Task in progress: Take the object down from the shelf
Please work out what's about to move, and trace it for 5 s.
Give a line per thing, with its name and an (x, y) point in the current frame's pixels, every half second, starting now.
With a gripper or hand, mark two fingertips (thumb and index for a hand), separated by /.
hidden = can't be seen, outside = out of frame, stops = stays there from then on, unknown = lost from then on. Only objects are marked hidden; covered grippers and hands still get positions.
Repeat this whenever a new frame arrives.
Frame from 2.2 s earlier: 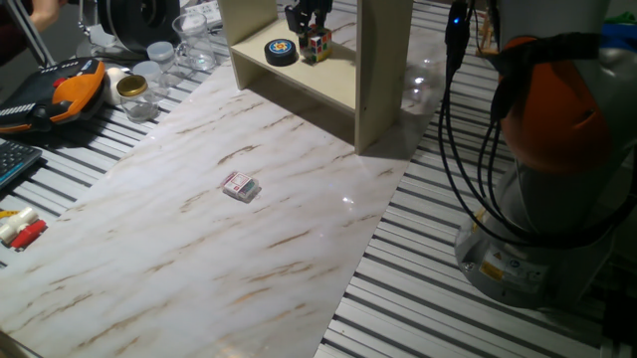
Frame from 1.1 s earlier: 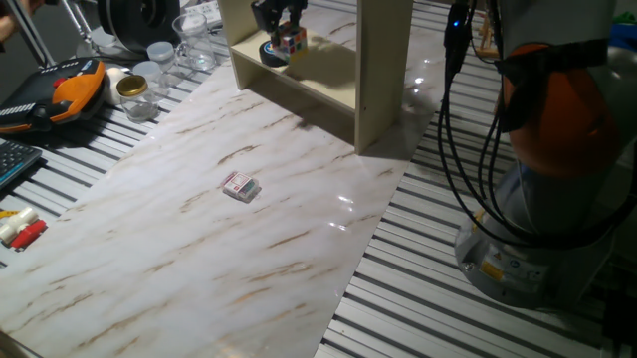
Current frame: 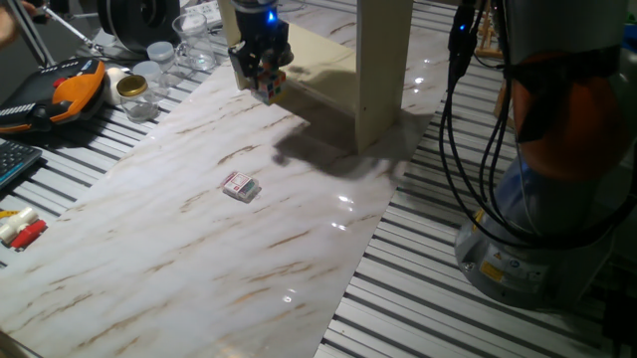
Rubik's cube: (268, 86) (266, 95) (265, 105) (266, 107) (266, 107) (259, 111) (255, 121) (254, 131) (254, 142) (255, 151) (255, 152)
operator's hand: (25, 17)/(29, 7) (26, 19)/(31, 9) (27, 21)/(33, 11) (31, 18)/(38, 8) (32, 14)/(39, 4) (33, 15)/(41, 4) (37, 18)/(45, 6) (40, 22)/(48, 10) (44, 27)/(53, 16) (47, 30)/(56, 20) (48, 31)/(57, 21)
gripper: (254, 86)/(271, 74) (251, 98)/(269, 86) (250, 105)/(267, 93) (250, 107)/(267, 95) (252, 108)/(266, 93) (247, 111)/(261, 97) (242, 124)/(255, 109) (241, 135)/(253, 120) (241, 144)/(253, 129) (242, 152)/(254, 137) (242, 155)/(254, 140)

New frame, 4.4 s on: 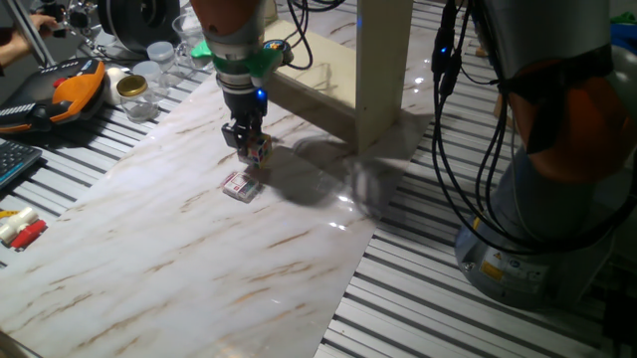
operator's hand: (47, 30)/(56, 20) (47, 30)/(56, 21) (48, 31)/(57, 22) (48, 32)/(58, 24) (49, 33)/(59, 25) (49, 34)/(59, 26) (49, 34)/(59, 26) (48, 32)/(58, 23) (41, 24)/(50, 14) (29, 16)/(36, 5) (18, 10)/(22, 2)
gripper: (242, 150)/(254, 134) (242, 154)/(254, 140) (242, 156)/(255, 141) (242, 158)/(255, 143) (243, 160)/(255, 145) (242, 160)/(255, 145) (242, 160)/(254, 145) (239, 162)/(256, 143) (234, 150)/(255, 128) (236, 126)/(251, 109) (245, 93)/(249, 89)

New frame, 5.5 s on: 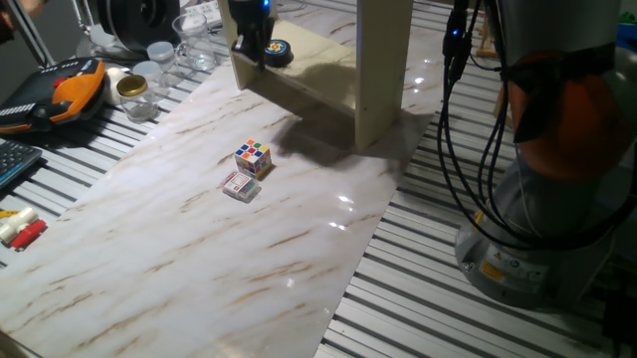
gripper: (258, 71)/(258, 71) (269, 60)/(269, 60) (273, 61)/(273, 61) (273, 61)/(273, 61) (273, 53)/(273, 53) (273, 45)/(275, 43) (269, 46)/(279, 36) (264, 47)/(282, 30) (262, 50)/(284, 31) (262, 53)/(284, 35) (262, 56)/(284, 38)

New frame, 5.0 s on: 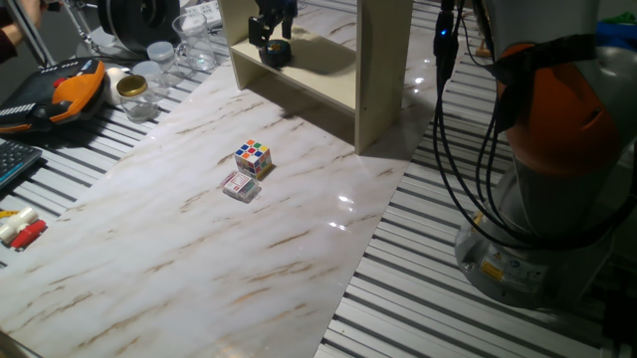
black puck with blue and yellow logo: (276, 53) (276, 53) (276, 53) (275, 53) (272, 50) (264, 54) (258, 67) (256, 79) (256, 82) (255, 85) (244, 90)
gripper: (262, 56)/(284, 38) (262, 59)/(284, 42) (262, 61)/(283, 43) (263, 62)/(281, 46) (261, 60)/(277, 45) (253, 59)/(271, 43) (243, 74)/(263, 58) (243, 92)/(263, 76) (243, 94)/(262, 77) (244, 94)/(261, 77) (231, 97)/(248, 80)

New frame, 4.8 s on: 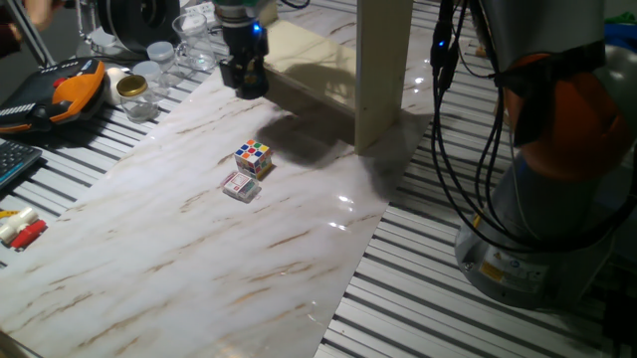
black puck with blue and yellow logo: (252, 85) (231, 98) (221, 114) (212, 136) (202, 158) (206, 160) (208, 162) (208, 163) (210, 167) stops
operator's hand: (23, 11)/(27, 2) (32, 15)/(40, 4) (33, 20)/(41, 8) (31, 26)/(39, 16) (30, 33)/(36, 23) (37, 34)/(47, 25) (38, 35)/(48, 26) (23, 23)/(26, 12) (18, 16)/(20, 5) stops
gripper: (240, 95)/(257, 77) (218, 105)/(236, 87) (205, 124)/(225, 104) (192, 152)/(213, 131) (188, 168)/(209, 147) (193, 169)/(213, 148) (194, 171)/(214, 151) (195, 172)/(214, 151) (198, 178)/(215, 157) stops

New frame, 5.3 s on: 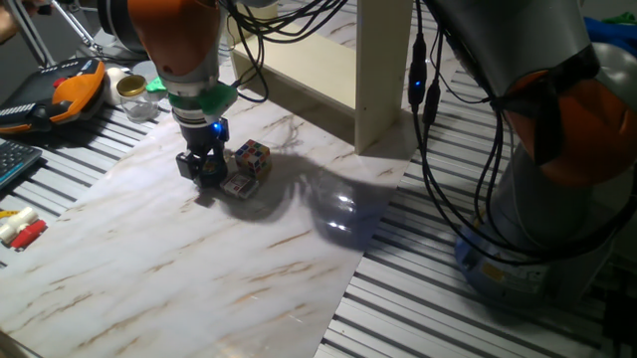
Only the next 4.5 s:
gripper: (197, 180)/(216, 160) (197, 181)/(215, 161) (198, 182)/(214, 160) (197, 182)/(214, 160) (195, 183)/(216, 157) (191, 177)/(213, 150) (192, 165)/(207, 146) (199, 147)/(204, 141) (203, 140)/(203, 140) (203, 140)/(203, 140)

